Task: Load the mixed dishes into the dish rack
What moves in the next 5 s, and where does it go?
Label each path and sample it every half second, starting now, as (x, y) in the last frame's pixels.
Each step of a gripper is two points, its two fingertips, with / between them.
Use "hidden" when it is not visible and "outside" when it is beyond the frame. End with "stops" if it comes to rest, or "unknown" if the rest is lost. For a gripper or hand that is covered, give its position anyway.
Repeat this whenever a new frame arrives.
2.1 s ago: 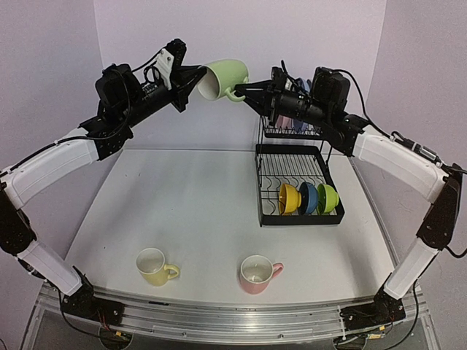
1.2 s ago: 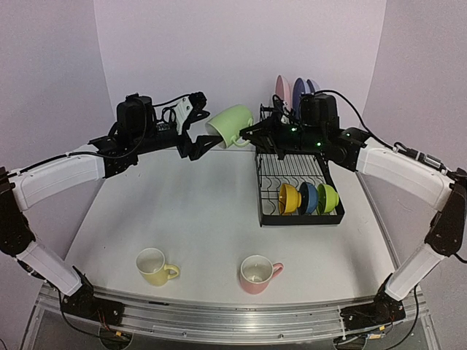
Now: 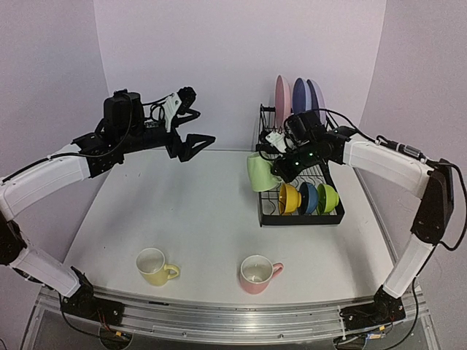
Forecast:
light green mug: (263, 172) (274, 167) (274, 166) (276, 168) (281, 165) (281, 161) (279, 158) (277, 158) stops
robot's left gripper: (199, 115)/(213, 139) (195, 113)/(211, 137) (196, 116)/(212, 140) (195, 119)/(211, 141) (196, 120)/(212, 143) (195, 120)/(211, 143) (196, 121)/(211, 144) (195, 121)/(211, 144) (195, 121)/(211, 144) (196, 123)/(211, 147) (186, 180)/(190, 205)
robot's right gripper: (274, 170)/(275, 169) (284, 167)/(285, 166) (284, 165)/(285, 164) (286, 170)/(287, 169) (291, 168)/(292, 167) (291, 165)/(292, 165) (288, 163)/(290, 162) (284, 162)/(285, 162) (280, 164)/(288, 161) (281, 165)/(293, 160) (288, 171)/(304, 162)

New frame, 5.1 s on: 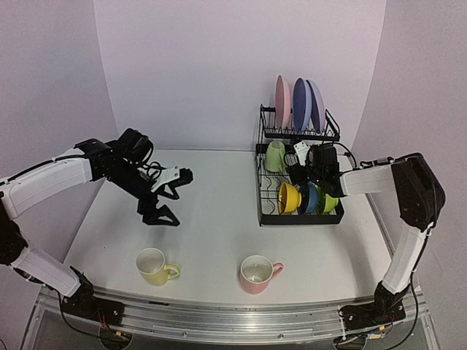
pale yellow mug: (155, 267) (155, 267) (156, 264) (171, 203) (192, 133) (202, 117) (199, 110) (214, 125) (247, 151) (270, 161) (288, 164)
robot's left gripper: (178, 198)/(179, 223) (153, 235)/(150, 260) (155, 249)/(155, 253) (169, 188)/(169, 189) (186, 107)/(187, 108) (189, 106)/(189, 108) (184, 101)/(185, 102) (184, 106)/(191, 131) (184, 130)/(184, 161) stops
robot's right gripper: (288, 169)/(305, 160) (287, 170)/(305, 160) (285, 169)/(305, 158) (270, 146)/(292, 147) (224, 117)/(234, 136) (214, 121)/(218, 130) (210, 120)/(210, 121) (217, 139)/(217, 140) (258, 160)/(260, 159) (294, 162)/(295, 161) (300, 167)/(301, 166)

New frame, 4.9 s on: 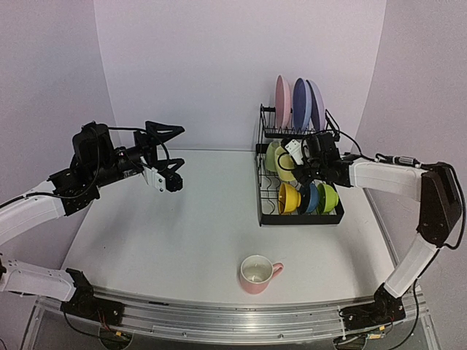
pale yellow mug: (287, 163) (296, 165) (299, 163) (297, 159) (297, 158) (305, 160) (305, 157) (306, 156) (304, 163) (303, 160) (302, 157)
robot's left gripper: (183, 129)/(183, 160) (182, 130)/(182, 161) (183, 132)/(183, 163) (184, 132)/(183, 163) (183, 132)/(183, 163) (184, 132)/(183, 163) (183, 133)/(182, 164) (182, 133)/(181, 164) (182, 134)/(181, 165) (185, 137)/(183, 168) (186, 140)/(183, 170)
robot's right gripper: (298, 166)/(299, 165) (307, 167)/(308, 166) (310, 167)/(312, 166) (306, 164)/(308, 164) (307, 164)/(308, 164) (315, 168)/(316, 168) (314, 163)/(315, 163) (316, 162)/(317, 161) (314, 167)/(315, 166) (311, 165)/(313, 164) (310, 163)/(311, 162)

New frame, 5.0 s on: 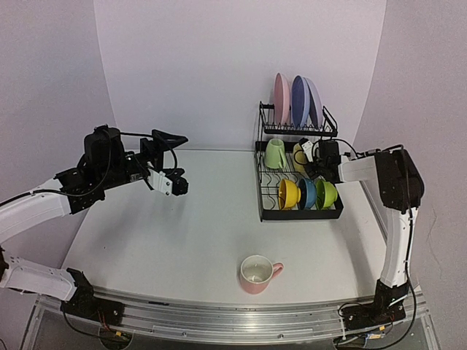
pale yellow mug: (302, 157) (296, 157) (293, 154) stops
pink mug: (258, 274) (258, 274) (258, 274) (258, 274) (258, 274) (258, 274) (258, 274) (258, 274) (258, 274) (250, 263) (249, 187)
robot's left gripper: (186, 140)/(183, 170) (187, 141)/(183, 171) (186, 141)/(183, 171) (186, 141)/(183, 171) (186, 140)/(182, 171) (186, 152)/(183, 186) (230, 193)/(226, 224) (265, 233)/(269, 256) (258, 253)/(260, 272) (249, 255)/(249, 258) (246, 166)/(246, 169)
robot's right gripper: (310, 163)/(311, 162) (303, 163)/(304, 162) (301, 160)/(302, 160) (299, 159)/(303, 157) (299, 164)/(309, 160) (308, 169)/(321, 163) (318, 159)/(338, 153) (328, 164)/(351, 169) (327, 181)/(350, 187) (317, 186)/(340, 194) (285, 158)/(299, 179)

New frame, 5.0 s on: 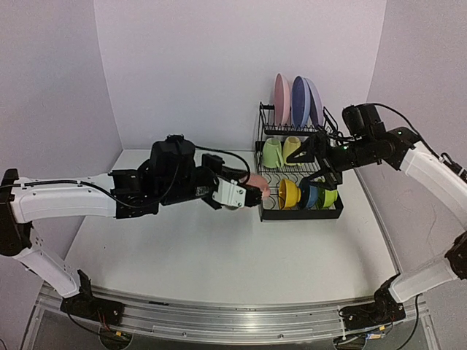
pink mug: (249, 190) (251, 156) (248, 146) (248, 142) (259, 144) (281, 154) (298, 159) (312, 160) (317, 161) (315, 159) (313, 158)
robot's left gripper: (246, 174)/(246, 177) (248, 142)/(248, 145) (247, 137)/(246, 139) (244, 129)/(244, 131) (244, 133)/(240, 154) (235, 151)/(226, 176) (231, 150)/(223, 177) (212, 158)/(207, 187) (206, 158)/(202, 188) (203, 161)/(199, 191) (200, 163)/(196, 192)
robot's right gripper: (288, 160)/(303, 181) (266, 138)/(273, 161) (252, 146)/(255, 160) (251, 152)/(252, 153) (257, 163)/(258, 164) (285, 176)/(287, 176) (310, 167)/(312, 166) (321, 169)/(323, 168) (324, 173)/(326, 172) (323, 170)/(325, 170) (320, 168)/(322, 168)

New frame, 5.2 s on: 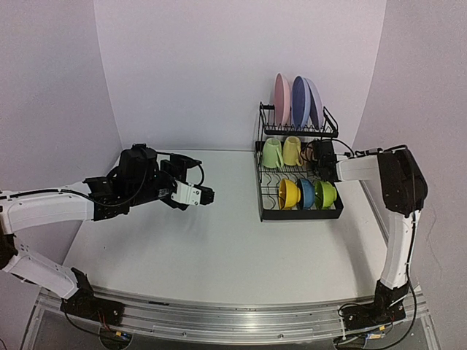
robot's left gripper: (199, 162)/(196, 192) (198, 162)/(196, 192) (198, 163)/(195, 192) (197, 163)/(195, 192) (197, 164)/(194, 193) (196, 168)/(192, 197) (194, 168)/(191, 198) (193, 168)/(191, 197) (191, 167)/(189, 197) (176, 167)/(184, 196) (170, 164)/(181, 192)
robot's right gripper: (319, 168)/(320, 167) (318, 167)/(319, 167) (316, 168)/(318, 168) (315, 165)/(320, 165) (317, 163)/(321, 163) (317, 163)/(321, 162) (313, 163)/(321, 161) (315, 163)/(326, 161) (324, 166)/(335, 165) (330, 163)/(342, 162) (334, 153)/(356, 151)

